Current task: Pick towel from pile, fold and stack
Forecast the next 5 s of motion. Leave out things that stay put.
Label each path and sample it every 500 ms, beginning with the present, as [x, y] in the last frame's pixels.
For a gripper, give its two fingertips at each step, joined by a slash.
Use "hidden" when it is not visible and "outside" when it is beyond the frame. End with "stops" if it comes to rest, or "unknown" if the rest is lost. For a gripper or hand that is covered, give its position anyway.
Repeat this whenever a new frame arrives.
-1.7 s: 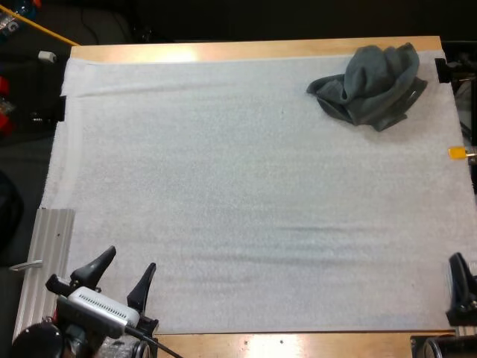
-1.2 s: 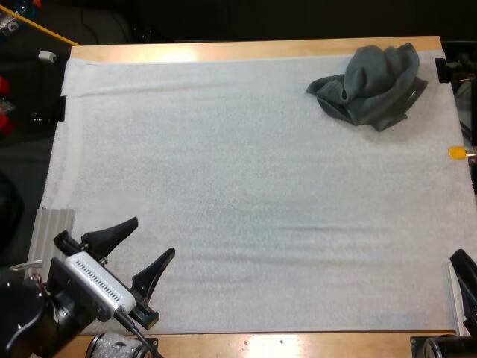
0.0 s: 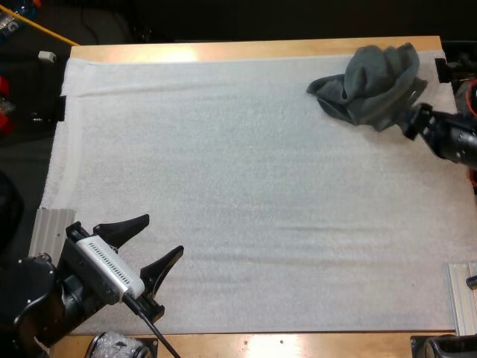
dark gray towel: [381, 81] [381, 81] [381, 81] [386, 83] [392, 87] [395, 103] [385, 172] [375, 241] [321, 235] [291, 212] [284, 205]
robot's left gripper: [148, 224]/[178, 249] [148, 224]/[178, 249] [148, 224]/[178, 249] [148, 225]/[178, 249] [148, 225]/[178, 249] [152, 231]/[180, 255] [152, 236]/[181, 260] [152, 240]/[181, 263] stops
robot's right gripper: [396, 116]/[435, 120] [375, 98]/[406, 112] [366, 99]/[383, 112] [361, 106]/[369, 115] [371, 66]/[372, 66] [399, 37]/[399, 37] [398, 115]/[398, 115] [375, 218]/[375, 217] [290, 198]/[290, 198] [231, 160]/[255, 152] [268, 193]/[299, 184]

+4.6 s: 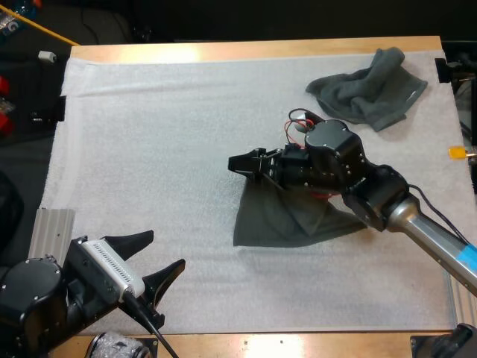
dark gray towel: [287, 207] [283, 204] [280, 201] [279, 200] [279, 200] [279, 200] [279, 200] [279, 200] [282, 202] [290, 208] [295, 212]
robot's left gripper: [152, 240]/[181, 263] [152, 240]/[181, 263] [153, 241]/[181, 263] [157, 256]/[184, 275] [160, 266]/[186, 284] [159, 267]/[186, 286] [159, 267]/[186, 285] [159, 267]/[186, 285] [159, 267]/[186, 285] [178, 237]/[204, 250] [240, 232]/[263, 245]
robot's right gripper: [235, 162]/[261, 154] [274, 198]/[306, 188] [334, 228]/[358, 214] [361, 231]/[386, 215] [379, 239]/[406, 229] [379, 224]/[404, 218] [366, 228]/[382, 224] [358, 226]/[373, 221] [363, 232]/[363, 232] [370, 253]/[370, 253] [373, 263]/[374, 262]

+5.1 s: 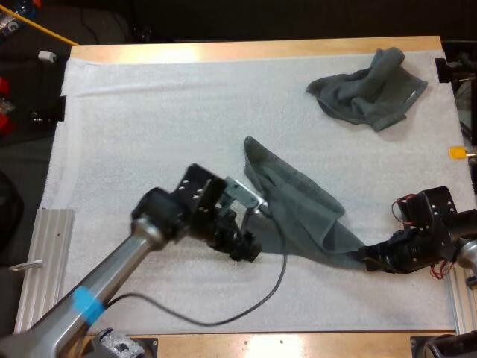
dark gray towel: [295, 213] [295, 213] [295, 213] [295, 214] [285, 219] [283, 230] [297, 249] [301, 251] [288, 228] [290, 222] [290, 223]
robot's left gripper: [243, 232]/[267, 243] [251, 232]/[275, 238] [247, 230]/[265, 235] [251, 239]/[261, 243] [251, 240]/[251, 240] [233, 219]/[234, 219] [226, 238]/[226, 238] [225, 240]/[225, 240] [226, 187]/[226, 188] [233, 169]/[233, 169] [230, 160]/[251, 157]
robot's right gripper: [373, 263]/[374, 263] [373, 263]/[374, 263] [373, 262]/[374, 262] [373, 262]/[374, 262] [360, 251]/[360, 251] [361, 233]/[361, 233] [379, 243]/[379, 243] [375, 235]/[375, 235] [346, 183]/[346, 183] [343, 163]/[343, 163] [331, 128]/[350, 134]

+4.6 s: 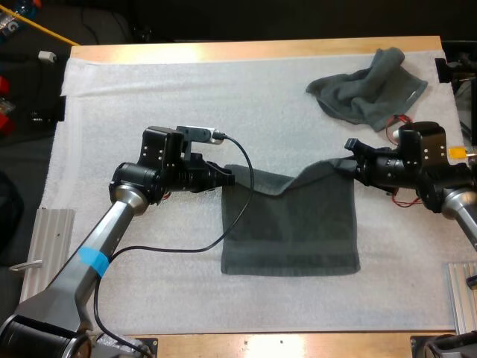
robot's left gripper: [233, 169]/[234, 168] [228, 157]/[249, 156] [192, 197]/[218, 203] [180, 221]/[206, 229] [179, 227]/[205, 235] [178, 230]/[205, 237] [178, 230]/[205, 237] [179, 235]/[205, 242] stops
robot's right gripper: [343, 161]/[344, 161] [334, 128]/[351, 131] [366, 181]/[373, 179] [341, 218]/[341, 218] [312, 212]/[312, 212] [302, 213]/[302, 213] [298, 210]/[298, 210] [292, 179]/[292, 179] [286, 110]/[286, 110] [270, 161]/[270, 160] [258, 195]/[258, 195]

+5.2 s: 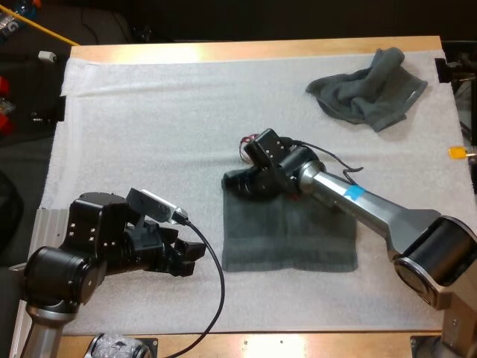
dark gray towel: [290, 219] [288, 214] [288, 214] [288, 213] [288, 212] [289, 209] stops
robot's left gripper: [179, 235]/[205, 243] [181, 236]/[207, 244] [181, 236]/[207, 244] [181, 236]/[207, 244] [182, 236]/[207, 244] [182, 236]/[207, 244] [181, 238]/[207, 246] [181, 238]/[207, 246] [181, 238]/[207, 246] [181, 243]/[207, 251] [181, 245]/[206, 253]
robot's right gripper: [248, 182]/[248, 182] [250, 129]/[250, 129] [291, 169]/[291, 169] [330, 197]/[330, 197] [331, 208]/[331, 208] [328, 168]/[328, 168] [345, 116]/[345, 116] [361, 139]/[382, 133] [383, 192]/[415, 184] [373, 259]/[401, 257] [350, 254]/[369, 257]

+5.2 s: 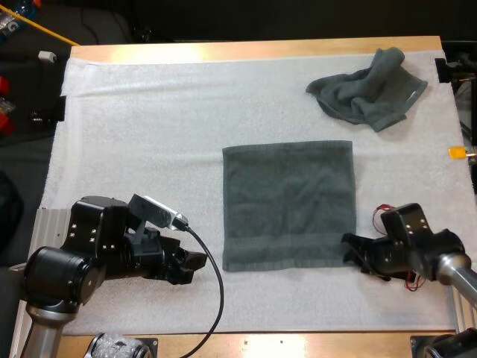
dark gray towel: [290, 206] [290, 206] [290, 207] [290, 207] [290, 207] [290, 211] [289, 215] [288, 232] [289, 235] [288, 217] [288, 216]
robot's left gripper: [181, 245]/[206, 253] [181, 245]/[206, 254] [191, 247]/[215, 250] [216, 254]/[239, 257] [226, 258]/[248, 258] [234, 263]/[254, 261] [243, 264]/[243, 264] [237, 291]/[237, 291] [243, 255]/[244, 255] [230, 217]/[230, 217] [233, 218]/[233, 218]
robot's right gripper: [348, 257]/[367, 262] [353, 255]/[356, 256] [357, 262]/[358, 262] [357, 262]/[358, 262] [357, 262]/[358, 262] [357, 262]/[358, 262] [355, 264]/[356, 264] [366, 280]/[367, 280] [348, 254]/[349, 254] [342, 209]/[342, 210] [354, 203]/[355, 204]

